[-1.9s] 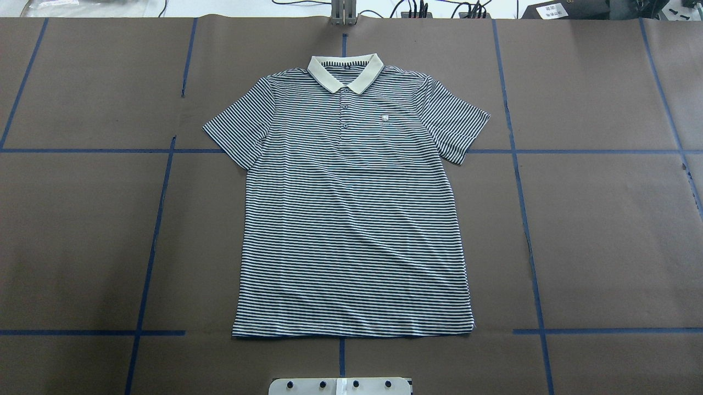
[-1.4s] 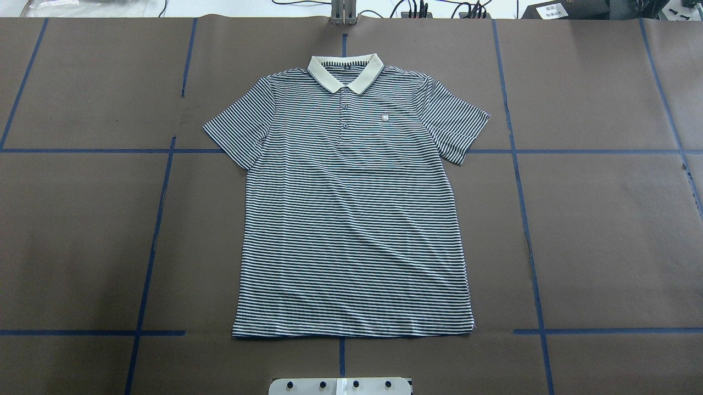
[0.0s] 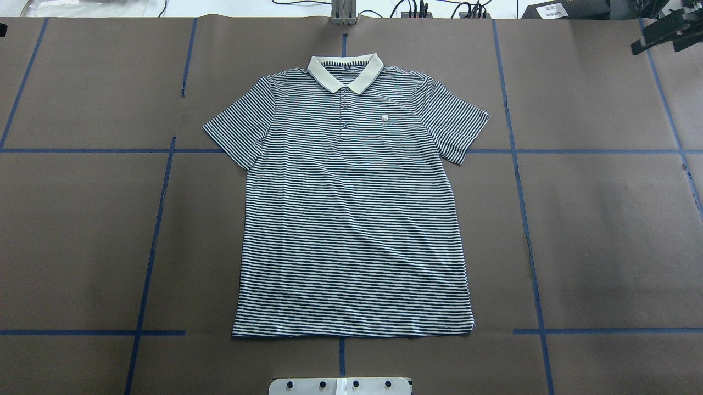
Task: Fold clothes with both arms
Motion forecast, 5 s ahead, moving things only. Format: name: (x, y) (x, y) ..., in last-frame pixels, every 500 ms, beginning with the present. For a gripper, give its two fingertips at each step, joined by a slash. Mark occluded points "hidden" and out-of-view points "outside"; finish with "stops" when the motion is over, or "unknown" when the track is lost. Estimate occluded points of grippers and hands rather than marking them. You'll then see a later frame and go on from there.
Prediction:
robot's right gripper: (633, 51)/(672, 48) (537, 63)/(573, 63) (489, 89)/(518, 89) (477, 104)/(501, 104) (471, 111)/(491, 110) (466, 111)/(486, 110) (472, 114)/(492, 113) (475, 114)/(491, 113) (477, 109)/(478, 109) (439, 101)/(439, 101) (383, 98)/(383, 98)

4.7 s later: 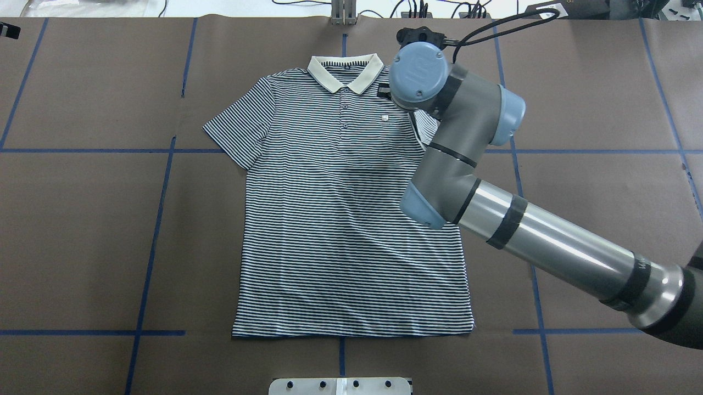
robot's left gripper: outside/(18, 34) outside/(18, 36) outside/(21, 36) (62, 46)/(93, 68) (150, 84)/(182, 88) (190, 112)/(213, 111) (200, 116)/(221, 115) (203, 122)/(224, 121) (207, 124)/(224, 124) (222, 120)/(222, 120) (250, 108)/(250, 108)
robot's right gripper: (406, 101)/(407, 101) (375, 100)/(375, 100) (363, 92)/(381, 95) (394, 57)/(434, 58) (509, 37)/(550, 32) (549, 41)/(588, 36) (554, 45)/(593, 40) stops

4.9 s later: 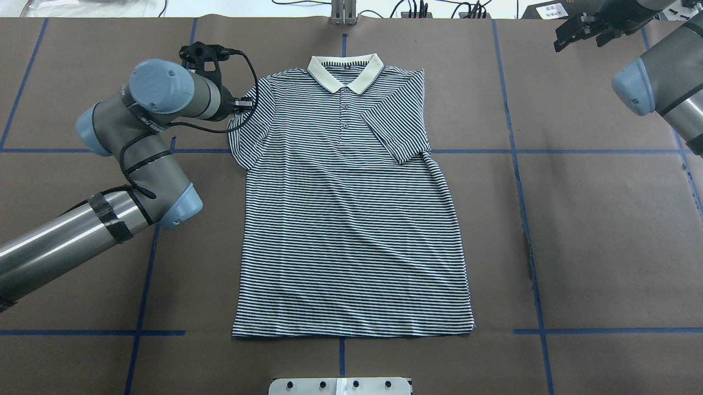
robot's left gripper: (240, 111)/(241, 111) (288, 109)/(289, 109) (308, 117)/(311, 117) (293, 116)/(326, 118) (266, 138)/(305, 142) (241, 215)/(281, 219) (225, 288)/(258, 286) (225, 317)/(250, 314) (226, 322)/(249, 319) (228, 324)/(249, 322) (232, 336)/(253, 333)
robot's right gripper: (556, 48)/(595, 43) (556, 48)/(595, 43) (554, 48)/(593, 43) (521, 72)/(560, 71) (471, 151)/(512, 159) (454, 259)/(493, 269) (445, 291)/(479, 300) stops

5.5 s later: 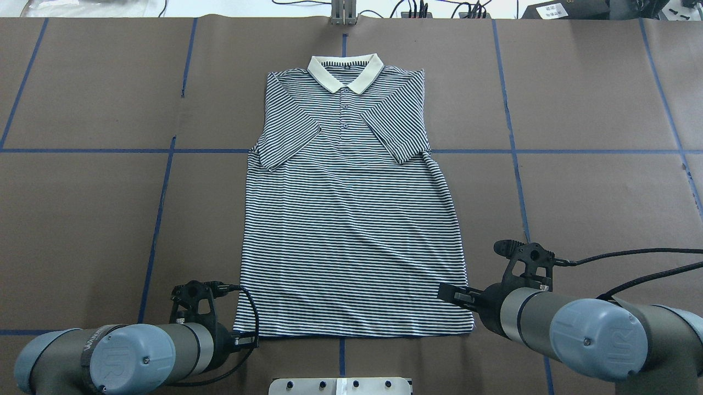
robot's left gripper: (236, 339)/(253, 337) (235, 332)/(252, 330) (234, 330)/(251, 328) (236, 330)/(249, 329) (242, 327)/(243, 327) (242, 319)/(243, 319) (242, 309)/(243, 309) stops
robot's right gripper: (444, 290)/(481, 300) (443, 290)/(480, 300) (443, 290)/(480, 300) (443, 290)/(481, 300) (446, 288)/(483, 298) (457, 287)/(494, 297) (460, 295)/(490, 302) (457, 309)/(481, 315) (456, 320)/(476, 325) stops

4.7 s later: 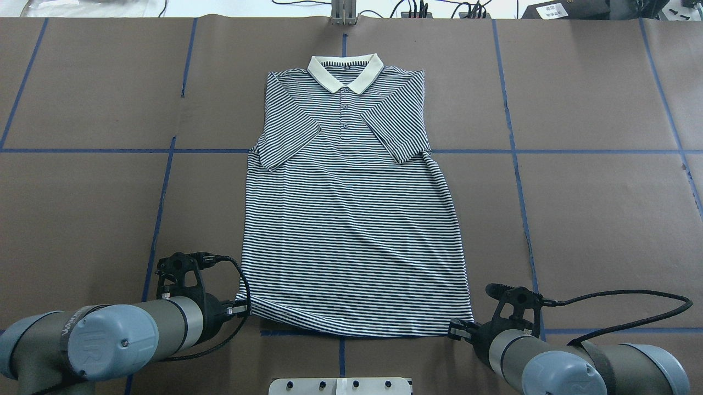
striped polo shirt: (351, 205) (351, 205) (351, 205) (349, 220) (348, 204) (348, 187) (347, 174) stops
robot's left gripper: (240, 304)/(241, 304) (240, 304)/(241, 304) (239, 304)/(240, 304) (215, 328)/(216, 328) (211, 315)/(212, 315) (232, 199)/(233, 199) (234, 127)/(235, 127) (242, 110)/(242, 110) (242, 116)/(243, 116) (224, 117)/(246, 121) (197, 141)/(234, 149)
robot's right gripper: (456, 322)/(475, 326) (459, 323)/(467, 325) (462, 319)/(462, 319) (479, 324)/(480, 325) (490, 308)/(491, 308) (464, 203)/(465, 203) (447, 114)/(448, 115) (439, 100)/(439, 101) (443, 105)/(444, 106) (440, 97)/(465, 102) (465, 91)/(505, 95)

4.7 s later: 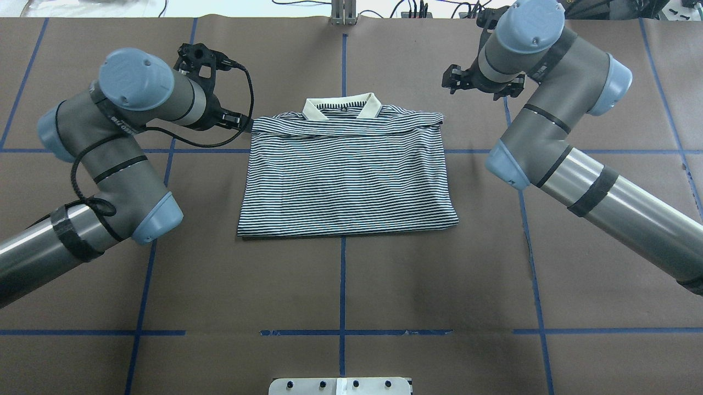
striped polo shirt: (346, 171) (346, 171) (346, 171) (346, 171) (346, 171) (342, 169) (315, 161) (294, 141) (285, 132) stops
robot's left gripper: (210, 119)/(243, 128) (210, 176)/(237, 179) (236, 220)/(255, 219) (238, 223)/(256, 222) (245, 224)/(245, 224) (232, 206)/(232, 206) (200, 132)/(200, 132) (201, 67)/(202, 67) (180, 49)/(199, 55) (160, 48)/(195, 61) (160, 49)/(195, 62)
robot's right gripper: (453, 91)/(490, 97) (467, 90)/(507, 94) (469, 89)/(509, 92) (469, 88)/(509, 92) (469, 88)/(509, 93) (469, 89)/(509, 93) (470, 89)/(509, 94) (469, 89)/(509, 93) (453, 88)/(493, 95) (392, 78)/(419, 92) (359, 92)/(381, 106)

